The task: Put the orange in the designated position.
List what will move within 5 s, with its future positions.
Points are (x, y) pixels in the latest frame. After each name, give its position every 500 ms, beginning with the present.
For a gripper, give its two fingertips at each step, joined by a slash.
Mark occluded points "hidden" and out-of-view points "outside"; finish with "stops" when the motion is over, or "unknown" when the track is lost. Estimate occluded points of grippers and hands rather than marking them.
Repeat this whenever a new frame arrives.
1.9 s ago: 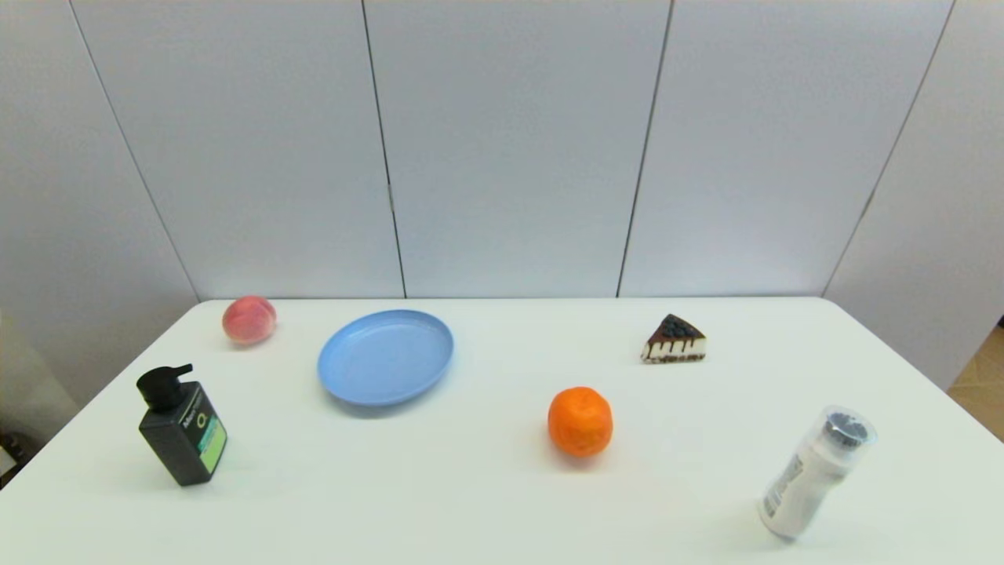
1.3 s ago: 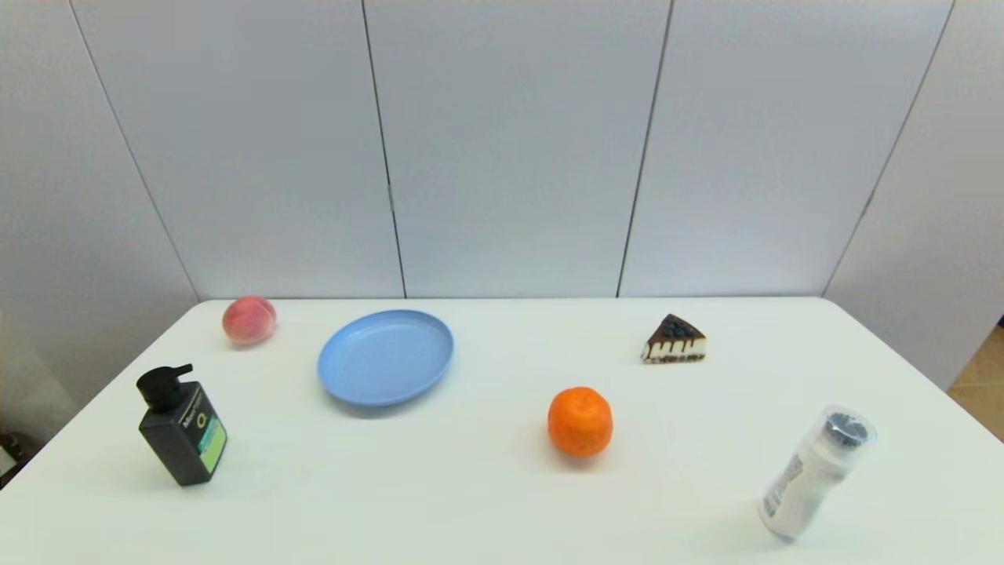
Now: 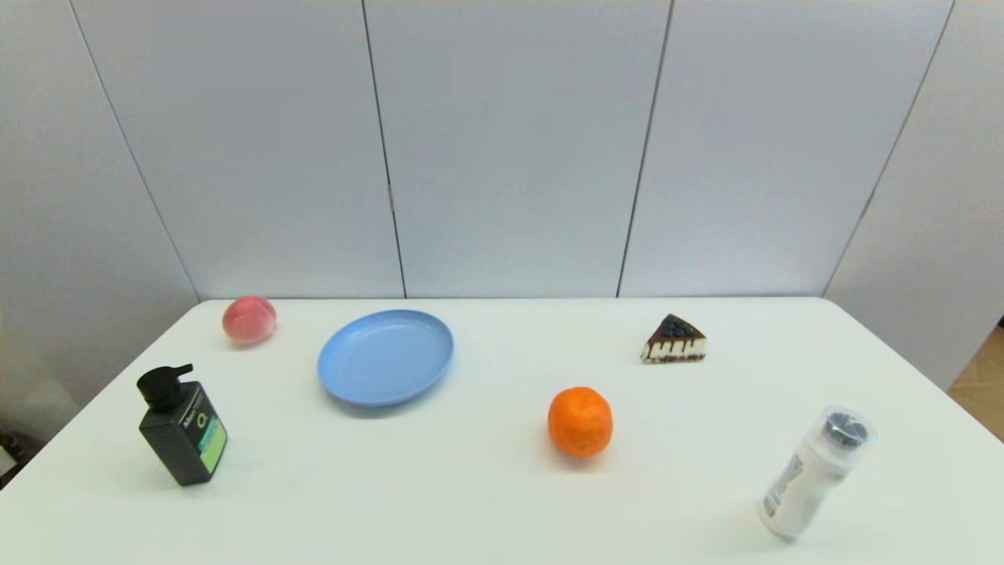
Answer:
orange: (580, 422) (580, 422) (580, 422) (580, 422) (580, 422) (580, 422) (580, 422) (583, 422) (588, 424) (588, 405) (549, 358)
robot's left gripper: outside outside/(14, 269) (256, 212)/(321, 241) (427, 257)/(498, 270) (473, 334)/(554, 337) (525, 378)/(606, 387) (544, 400)/(628, 414) (553, 420)/(636, 437) (566, 424)/(627, 438) (569, 407)/(624, 419) (531, 358)/(581, 365)

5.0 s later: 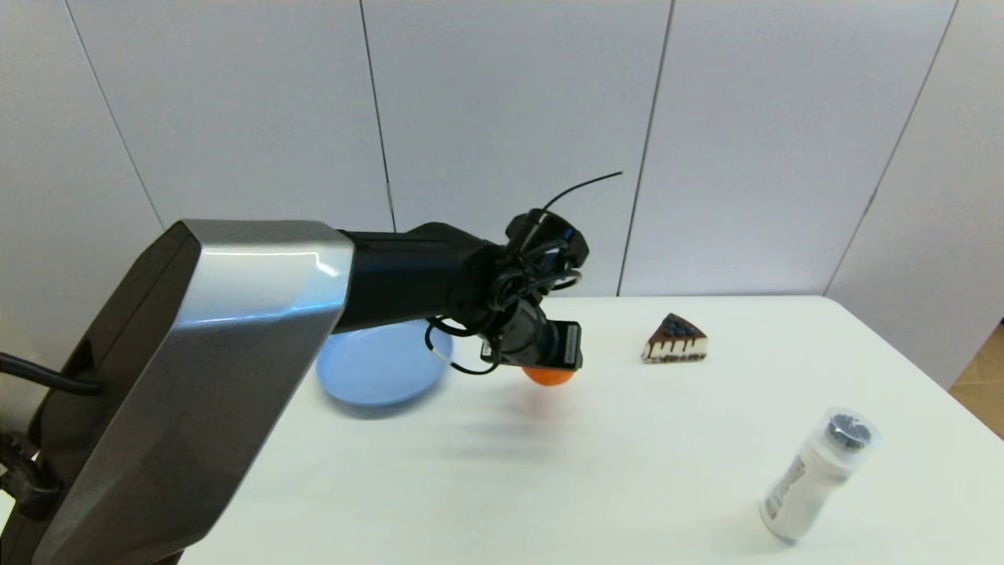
orange: (549, 358) (536, 352) (522, 346) (511, 341) stops
robot's left gripper: (531, 358)/(581, 365) (499, 330)/(544, 332) (495, 341)/(539, 344) (490, 341)/(545, 344) (483, 302)/(547, 304) (426, 199)/(505, 195) (220, 86)/(316, 109) outside/(105, 79) outside outside outside

